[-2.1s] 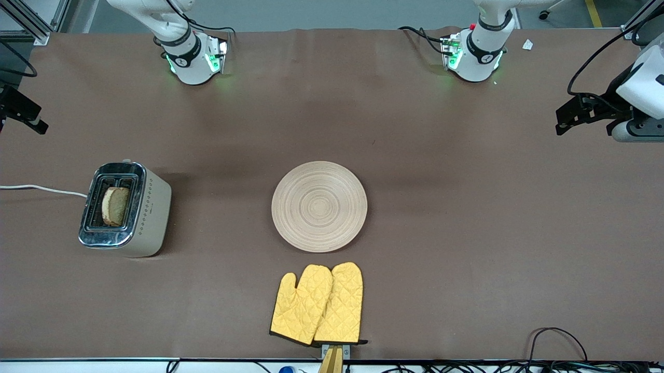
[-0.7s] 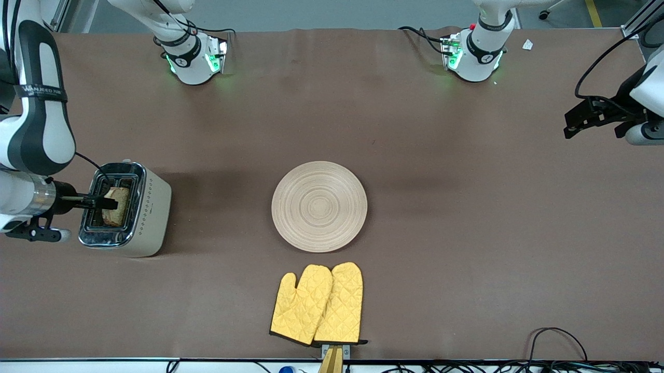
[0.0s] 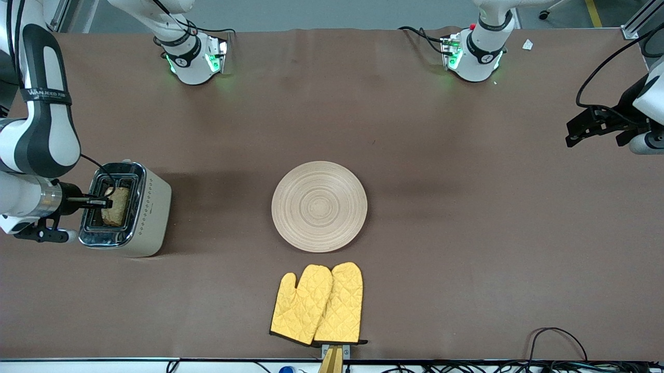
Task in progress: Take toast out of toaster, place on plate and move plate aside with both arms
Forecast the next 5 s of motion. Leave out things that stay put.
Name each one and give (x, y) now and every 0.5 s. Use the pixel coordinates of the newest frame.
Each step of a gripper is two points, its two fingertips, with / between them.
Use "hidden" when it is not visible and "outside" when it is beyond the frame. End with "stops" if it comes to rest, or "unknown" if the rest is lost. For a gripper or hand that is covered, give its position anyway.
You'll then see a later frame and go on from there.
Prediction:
slice of toast: (115, 206) (105, 203) (142, 187) (245, 206) (310, 212) (316, 212) (302, 212) stops
robot's left gripper: (569, 143)/(617, 141) (570, 143)/(618, 141) (570, 143)/(618, 141) (573, 143)/(621, 141) (578, 143)/(626, 141) (573, 146)/(621, 144) (567, 149)/(612, 148) (532, 174)/(561, 174) (473, 203)/(490, 206) (401, 219)/(412, 223) (372, 213)/(380, 217)
robot's right gripper: (104, 203)/(109, 203) (84, 196)/(87, 196) (124, 176)/(127, 176) (241, 195)/(243, 195) (303, 206)/(305, 206) (307, 204)/(312, 205) (263, 205)/(287, 211) (199, 199)/(228, 206) (115, 194)/(149, 198) (54, 167)/(91, 166) (32, 147)/(72, 145)

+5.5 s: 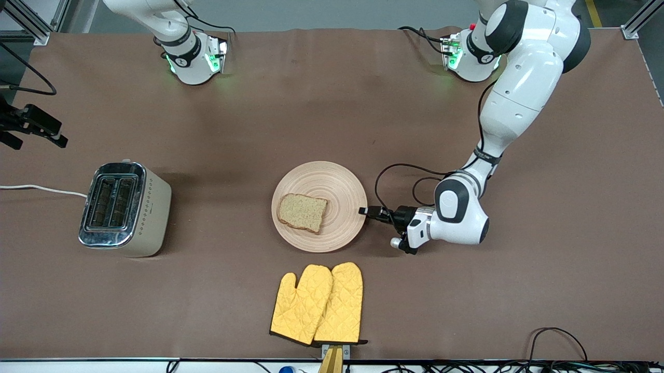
slice of toast: (302, 212) (302, 217) (309, 227) (331, 240) (389, 263) (424, 264) (465, 255) (487, 244) (494, 239) stops
round wooden plate: (320, 206) (320, 209) (327, 218) (348, 230) (407, 250) (441, 252) (483, 243) (503, 232) stops
robot's left gripper: (357, 210)/(364, 213) (356, 210)/(358, 211) (366, 218)/(367, 219) (384, 228)/(385, 228) (450, 241)/(450, 241) (487, 241)/(487, 241) (528, 231)/(528, 232) (550, 216)/(550, 217) (548, 213)/(550, 216) (582, 214)/(594, 220) (609, 228)/(639, 234)

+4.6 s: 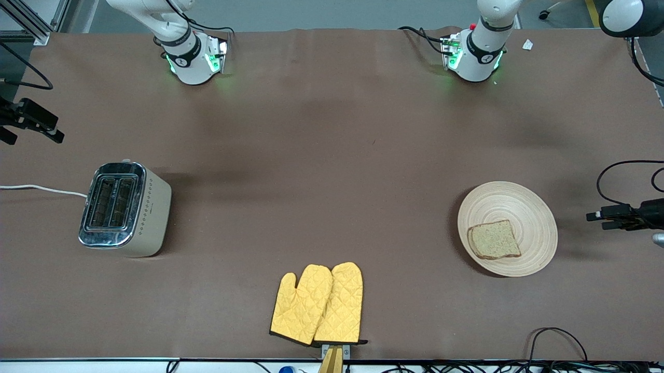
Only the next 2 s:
robot's left gripper: (592, 216)/(608, 223) (605, 229)/(640, 236) (577, 207)/(617, 210) (577, 181)/(622, 185) (569, 163)/(616, 168)

